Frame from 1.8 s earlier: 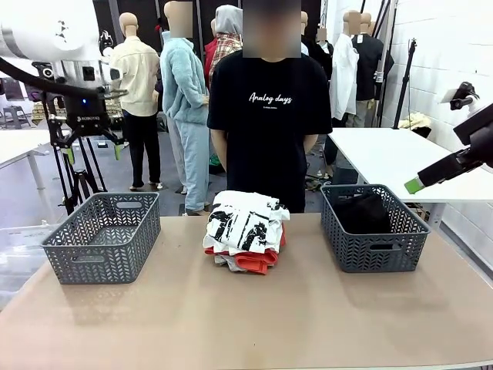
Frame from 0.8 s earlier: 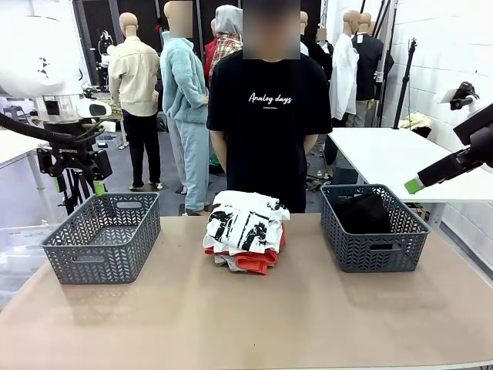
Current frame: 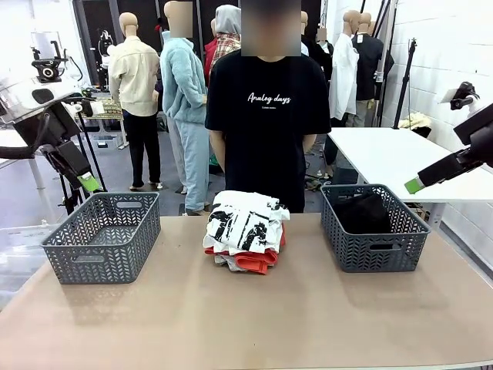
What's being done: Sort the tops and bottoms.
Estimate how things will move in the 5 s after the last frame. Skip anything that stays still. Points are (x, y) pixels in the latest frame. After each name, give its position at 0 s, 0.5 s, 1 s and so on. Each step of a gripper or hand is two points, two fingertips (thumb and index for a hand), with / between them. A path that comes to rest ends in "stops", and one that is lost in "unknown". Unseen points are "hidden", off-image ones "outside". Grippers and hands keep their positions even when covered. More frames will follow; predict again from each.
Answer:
robot's right gripper: (436, 180)/(409, 188) (436, 180)/(409, 188) (416, 180)/(390, 188) (313, 177)/(293, 185) (318, 172)/(298, 180) (278, 173)/(261, 184) (252, 182)/(238, 195) (254, 191)/(241, 204) (256, 199)/(243, 211) (252, 205)/(243, 213) (248, 209)/(245, 211)

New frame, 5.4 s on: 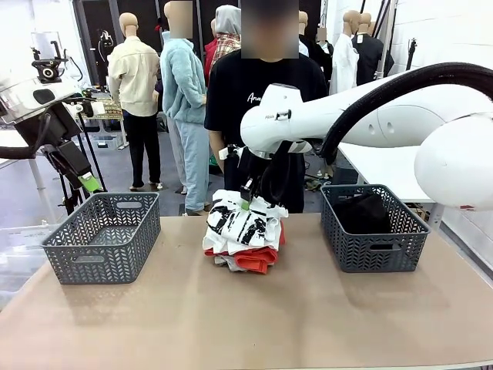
white T-shirt with black print: (244, 220) (244, 220) (244, 220) (244, 220) (222, 197) (211, 165) (223, 126) (236, 132) (240, 134) stops
hand on the left: outside outside outside outside outside outside outside outside outside (215, 202)/(211, 207) (189, 200)/(183, 207)
robot's right gripper: (247, 207)/(245, 209) (248, 206)/(245, 208) (248, 206)/(245, 208) (248, 206)/(245, 208) (229, 184)/(227, 187) (214, 139)/(212, 143) (237, 103)/(234, 107) (254, 110)/(251, 113) (250, 109)/(247, 113) stops

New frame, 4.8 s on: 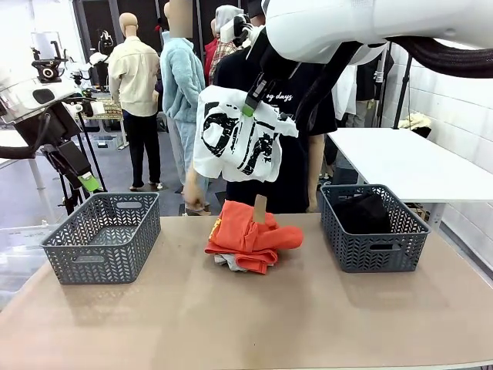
white T-shirt with black print: (240, 134) (240, 134) (240, 134) (240, 134) (240, 134) (232, 138) (210, 146) (189, 154) (159, 170) (122, 185) (103, 188)
hand on the left: (202, 207)/(196, 212) (171, 190)/(164, 199) (140, 172)/(132, 186) (122, 163)/(114, 179) (121, 160)/(112, 177) (120, 157)/(111, 174) (119, 154)/(111, 171) (118, 150)/(110, 168) (117, 148)/(108, 165) (113, 147)/(103, 164) (110, 146)/(100, 162)
robot's left gripper: (94, 189)/(81, 187) (94, 189)/(81, 187) (94, 189)/(81, 187) (94, 189)/(81, 187) (94, 189)/(81, 187) (94, 189)/(81, 187) (94, 190)/(81, 187) (92, 188)/(79, 184) (48, 181)/(32, 170) (50, 191)/(33, 181) (50, 190)/(33, 179)
robot's right gripper: (250, 109)/(247, 113) (250, 109)/(247, 113) (250, 109)/(247, 113) (250, 109)/(247, 113) (250, 109)/(247, 113) (247, 111)/(245, 114) (191, 131)/(189, 134) (193, 130)/(191, 134) (174, 150)/(173, 154) (128, 148)/(127, 152) (126, 181)/(125, 185)

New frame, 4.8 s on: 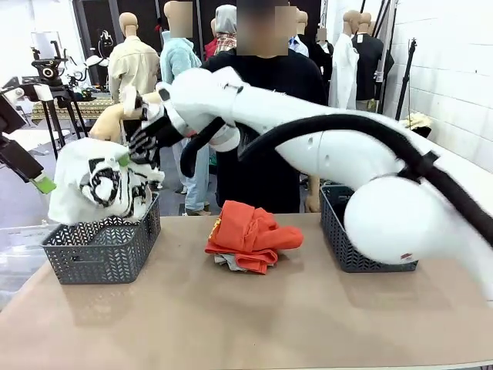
white T-shirt with black print: (102, 183) (103, 195) (104, 205) (102, 207) (100, 224) (98, 232) stops
hand on the left: (109, 146)/(99, 163) (112, 145)/(102, 161) (113, 144)/(104, 160) outside outside (217, 209)/(213, 216) (217, 209)/(213, 216) (217, 209)/(213, 216) (218, 210)/(214, 217) (220, 211)/(215, 218) outside
robot's right gripper: (121, 161)/(120, 165) (123, 170)/(122, 174) (117, 189)/(117, 193) (114, 185)/(114, 189) (109, 173)/(109, 189) (112, 160)/(112, 188) (112, 158)/(112, 186) (112, 158)/(112, 186) (112, 158)/(112, 186) (114, 153)/(113, 181) (135, 76)/(127, 101)

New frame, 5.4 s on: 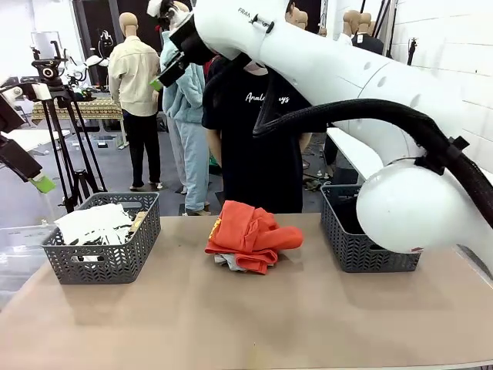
robot's left gripper: (49, 189)/(32, 179) (49, 189)/(32, 179) (49, 189)/(32, 179) (49, 189)/(32, 179) (48, 189)/(32, 179) (48, 190)/(31, 179) (48, 190)/(31, 179) (48, 190)/(31, 179) (74, 187)/(59, 176) (146, 187)/(129, 178) (159, 175)/(140, 167)
robot's right gripper: (168, 69)/(155, 86) (189, 71)/(171, 84) (190, 74)/(172, 85) (257, 44)/(232, 42) (312, 80)/(282, 73) (338, 107)/(306, 100) (352, 138)/(325, 134) (400, 138)/(378, 135) (393, 133)/(371, 131) stops

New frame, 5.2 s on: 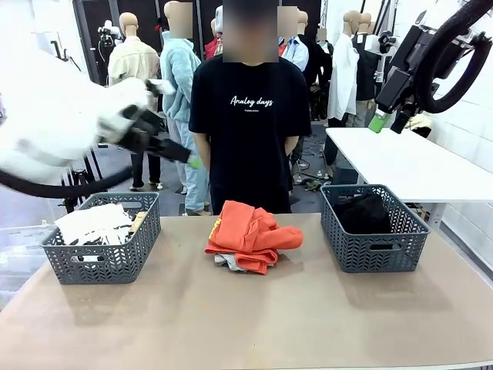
robot's left gripper: (196, 165)/(174, 159) (242, 197)/(222, 187) (242, 190)/(220, 180) (251, 211)/(229, 199) (252, 220)/(229, 210) (263, 225)/(239, 216) (262, 234)/(238, 225) (259, 233)/(242, 227) (251, 231)/(244, 229) stops

